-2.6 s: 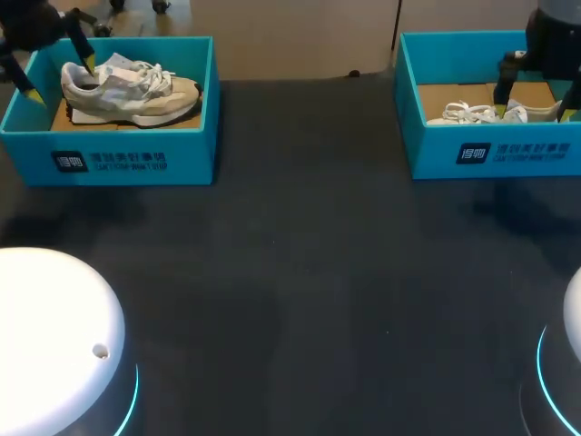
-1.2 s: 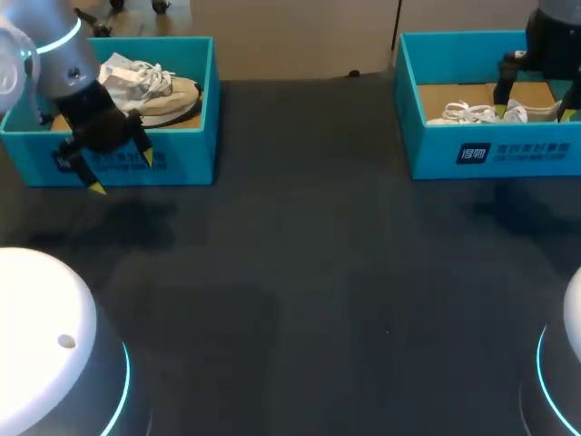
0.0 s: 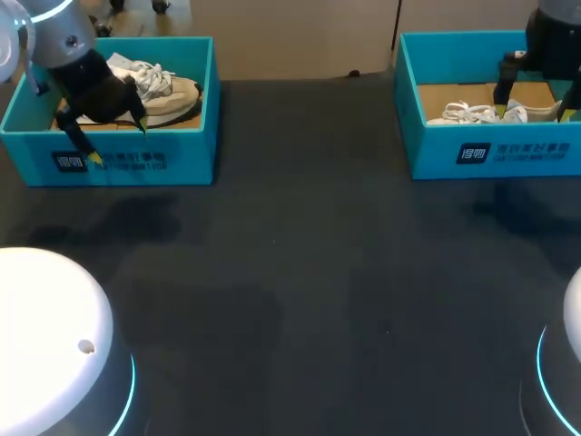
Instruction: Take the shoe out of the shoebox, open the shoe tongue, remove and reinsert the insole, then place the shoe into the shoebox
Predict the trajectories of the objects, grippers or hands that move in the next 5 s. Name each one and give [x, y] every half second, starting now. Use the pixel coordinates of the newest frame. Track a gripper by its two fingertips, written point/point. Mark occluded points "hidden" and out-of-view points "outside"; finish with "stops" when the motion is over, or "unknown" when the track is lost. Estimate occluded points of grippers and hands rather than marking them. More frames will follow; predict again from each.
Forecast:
robot's left gripper: [140, 133]/[103, 161] [114, 92]/[75, 118] [91, 59]/[50, 80] [72, 37]/[28, 54] [69, 33]/[25, 50] [64, 24]/[20, 35] [63, 26]/[21, 29] [66, 26]/[25, 28] [71, 41]/[31, 39] [78, 61]/[39, 56] [80, 68]/[48, 64]

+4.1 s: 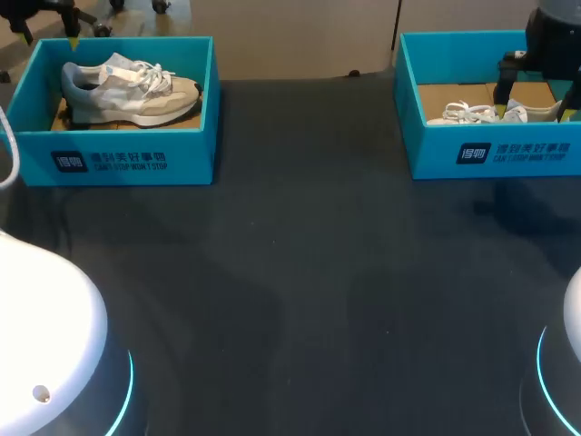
white and beige sneaker: [130, 94] [130, 94] [130, 94] [130, 94] [130, 94] [130, 94] [131, 94] [129, 87] [126, 77] [123, 66] [113, 47]
robot's left gripper: [73, 47]/[33, 44] [80, 63]/[41, 58] [80, 71]/[49, 67] [84, 79]/[54, 75] [85, 85]/[56, 82] [87, 91]/[62, 89] [87, 96]/[63, 94] [83, 98]/[65, 97] [77, 96]/[69, 96] [69, 77]/[61, 77] [54, 54]/[46, 54]

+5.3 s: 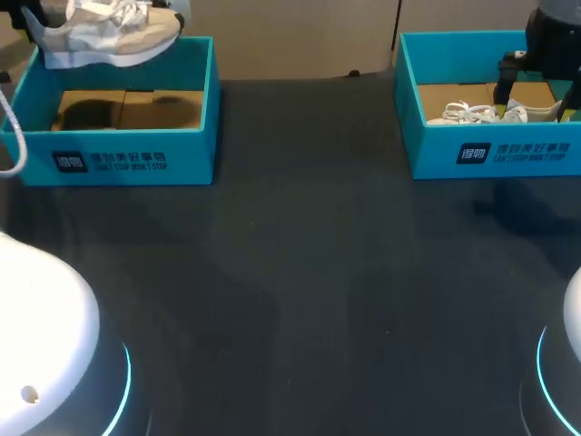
white and beige sneaker: [104, 33] [86, 16] [82, 26] [77, 35] [79, 51] [108, 94] [151, 145] [182, 178] [200, 200] [229, 227] [260, 246]
robot's left gripper: [41, 40]/[33, 40] [20, 25]/[11, 24] [3, 22]/outside outside outside [19, 101]/[8, 100] [57, 144]/[45, 142] [90, 178]/[78, 176] [98, 186]/[86, 184] [138, 219]/[126, 217] [172, 247]/[162, 245]

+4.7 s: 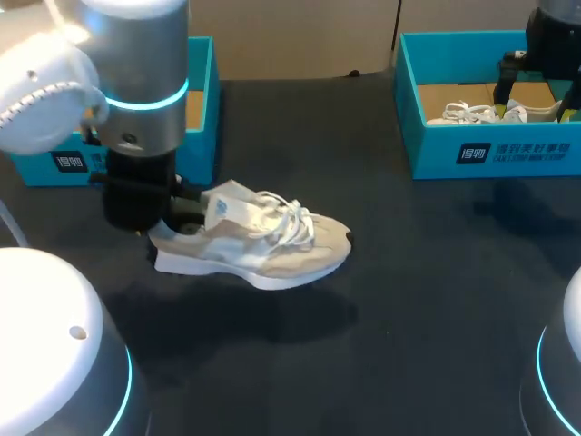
white and beige sneaker: [247, 241] [269, 250] [282, 261] [297, 276] [306, 284] [310, 288] [312, 290] stops
robot's left gripper: [153, 231]/[141, 229] [186, 251]/[175, 250] [193, 256]/[182, 254] [212, 274]/[202, 273] [223, 281]/[214, 280] [229, 282]/[219, 281] [231, 285]/[222, 283] [234, 286]/[225, 285] [237, 288]/[225, 285] [258, 281]/[210, 276] [249, 254]/[196, 265]

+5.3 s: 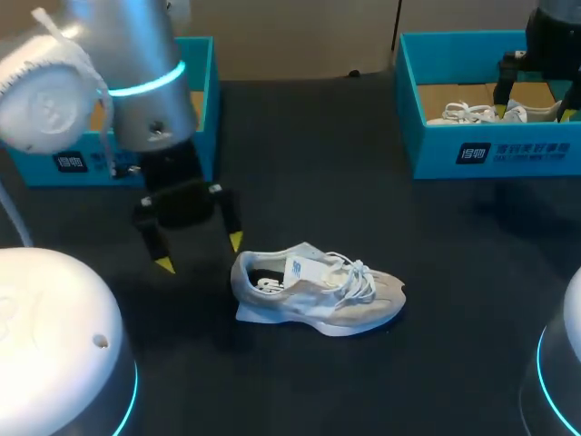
robot's left gripper: [231, 250]/[176, 269] [219, 242]/[166, 266] [201, 224]/[158, 258] [197, 232]/[164, 268] [194, 248]/[169, 286] [196, 248]/[175, 284] [207, 250]/[193, 288] [208, 252]/[196, 289] [206, 258]/[195, 296] [193, 267]/[181, 306] [212, 267]/[203, 307]

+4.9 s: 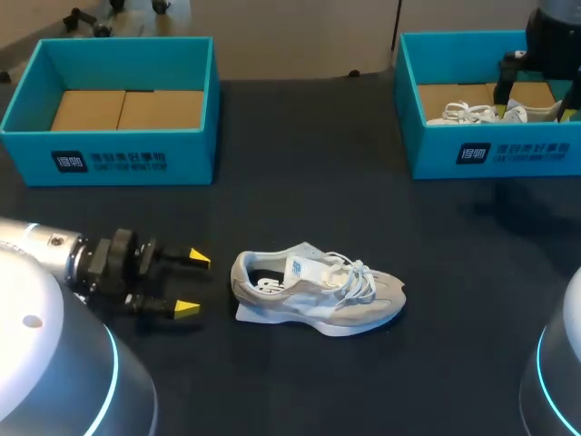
robot's left gripper: [208, 267]/[198, 306] [222, 267]/[214, 307] [234, 266]/[226, 306] [246, 266]/[239, 305] [257, 267]/[251, 306] [268, 270]/[263, 310] [275, 272]/[269, 311] [276, 276]/[271, 311] stops
robot's right gripper: [502, 117]/[553, 121] [502, 117]/[553, 121] [502, 117]/[553, 121] [502, 117]/[553, 121] [502, 117]/[553, 121] [502, 117]/[553, 121] [502, 117]/[553, 121] [502, 117]/[553, 121] [502, 117]/[553, 121] [484, 112]/[536, 118] [435, 121]/[488, 129]

